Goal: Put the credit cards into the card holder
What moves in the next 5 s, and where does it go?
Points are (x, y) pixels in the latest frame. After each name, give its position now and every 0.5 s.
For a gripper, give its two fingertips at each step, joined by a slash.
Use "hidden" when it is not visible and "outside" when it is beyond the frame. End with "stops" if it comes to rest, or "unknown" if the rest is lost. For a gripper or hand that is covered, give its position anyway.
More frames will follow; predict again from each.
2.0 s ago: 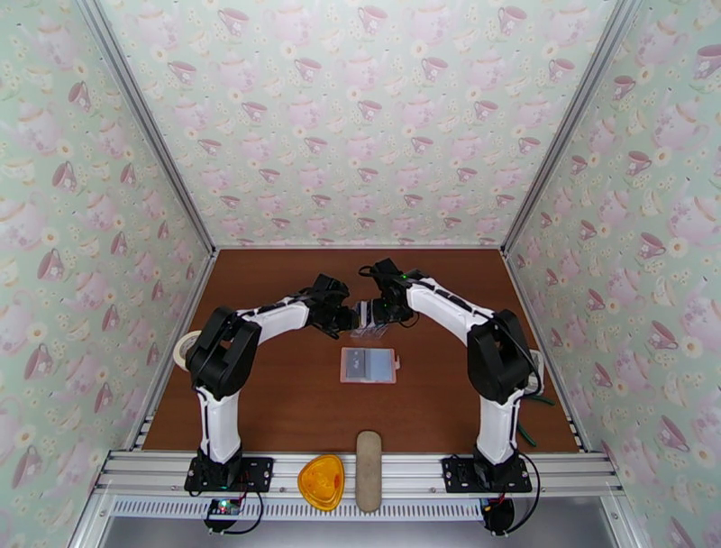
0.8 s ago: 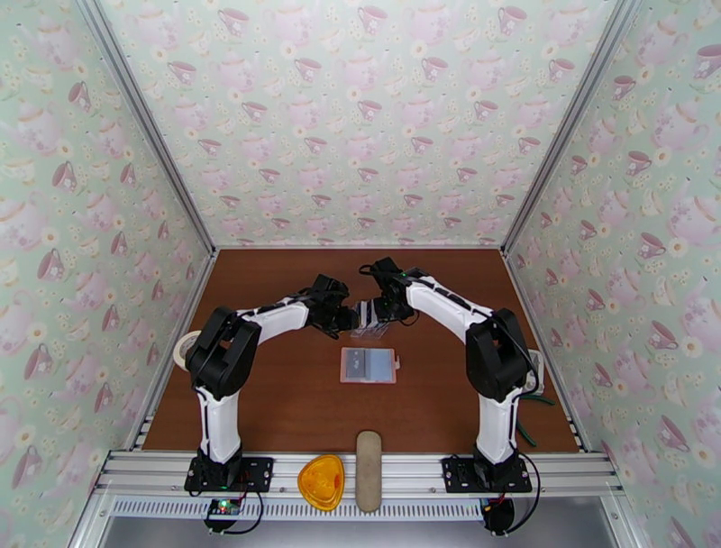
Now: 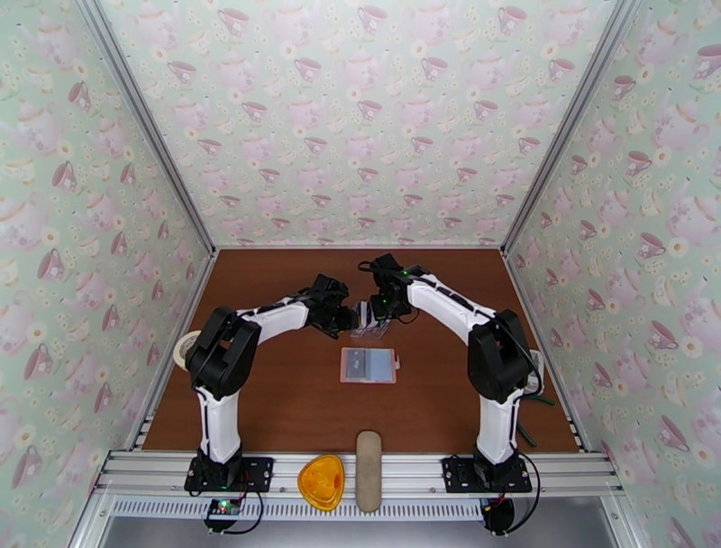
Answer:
teal credit card: (382, 315) (382, 315) (381, 313) (380, 312) (380, 310) (379, 316) (376, 333) (374, 349) (373, 356) (373, 361) (375, 364)
left gripper: (358, 325)/(358, 317) (358, 325)/(358, 317) (358, 325)/(358, 317) (357, 323)/(357, 313) (356, 320)/(356, 309) (354, 327)/(354, 315) (351, 346)/(351, 335) (350, 362)/(350, 352) (351, 368)/(351, 358) stops
right gripper: (374, 316)/(381, 316) (373, 319)/(380, 319) (372, 315)/(379, 315) (373, 311)/(379, 311) (375, 307)/(379, 307) (377, 313)/(380, 312) (379, 334)/(381, 331) (381, 352)/(382, 348) (380, 361)/(381, 356) stops

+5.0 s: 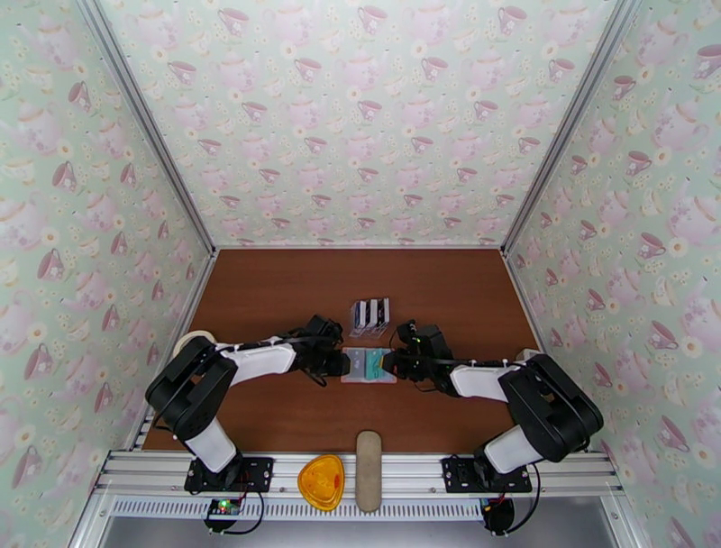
teal credit card: (375, 364) (375, 364) (373, 363) (372, 363) (370, 364) (368, 364) (366, 364) (364, 364) (358, 363) stops
right gripper: (382, 365)/(382, 361) (381, 365)/(381, 361) (380, 365)/(380, 361) (378, 365)/(378, 361) (377, 365)/(377, 361) (374, 365)/(374, 361) (371, 365)/(371, 361) (367, 364)/(367, 360) (360, 364)/(360, 360) stops

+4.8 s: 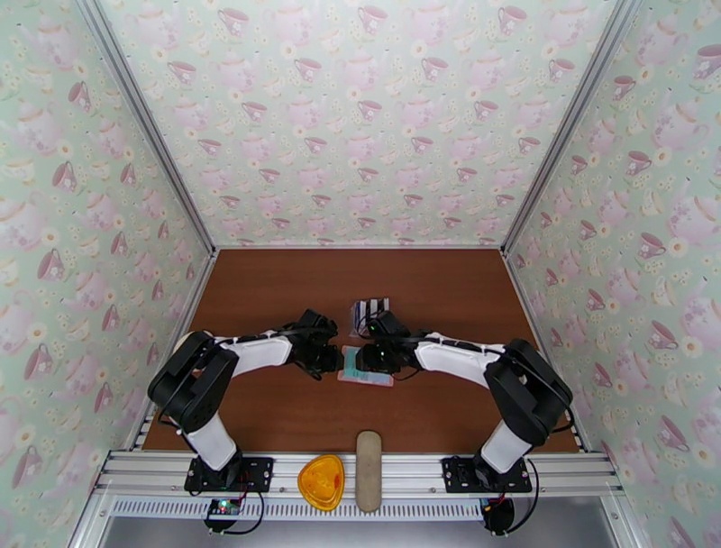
teal credit card: (354, 363) (354, 363) (355, 363) (355, 363) (355, 363) (354, 363) (353, 363) (351, 362) (344, 359) stops
pink card holder with clear sleeves: (366, 366) (366, 366) (366, 366) (366, 366) (366, 366) (366, 366) (366, 366) (364, 366) (355, 366) stops
right gripper: (356, 365)/(356, 359) (365, 364)/(365, 353) (367, 360)/(367, 350) (368, 360)/(368, 350) (367, 360)/(367, 350) (362, 362)/(362, 352) (358, 363)/(359, 354) (355, 364)/(356, 356) stops

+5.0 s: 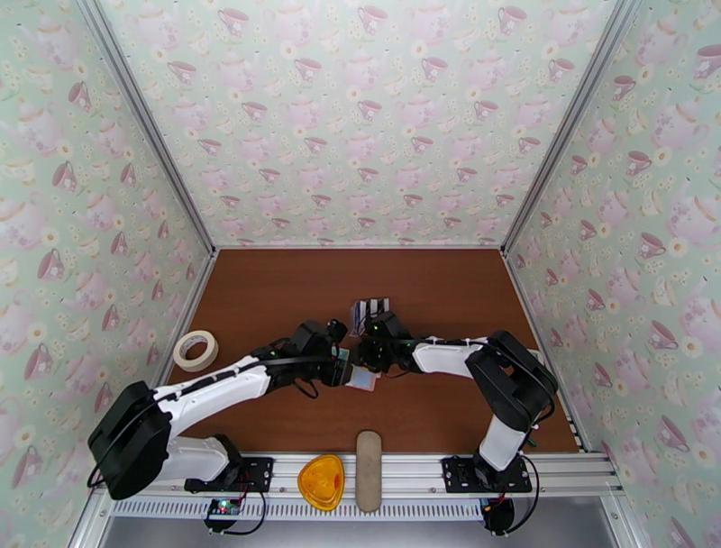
left gripper: (348, 381)/(351, 365) (354, 383)/(353, 370) (352, 380)/(352, 367) (347, 378)/(347, 366) (344, 375)/(344, 363) (344, 375)/(344, 363) (342, 375)/(342, 362) (338, 373)/(339, 361) (335, 372)/(337, 360) (336, 374)/(338, 362) (340, 379)/(341, 367)

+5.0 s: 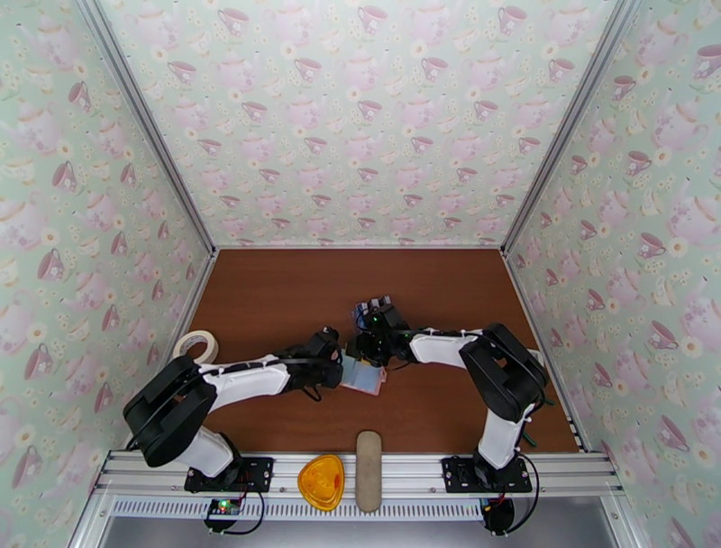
left gripper: (340, 379)/(341, 366) (340, 379)/(341, 367) (346, 336)/(346, 324) (363, 330)/(362, 319) stops
right gripper: (346, 354)/(348, 344) (349, 347)/(351, 335) (372, 321)/(370, 306) (384, 315)/(381, 300) (383, 315)/(381, 302) (381, 316)/(380, 305) (381, 318)/(380, 307) (383, 316)/(381, 305) (382, 314)/(380, 302) stops

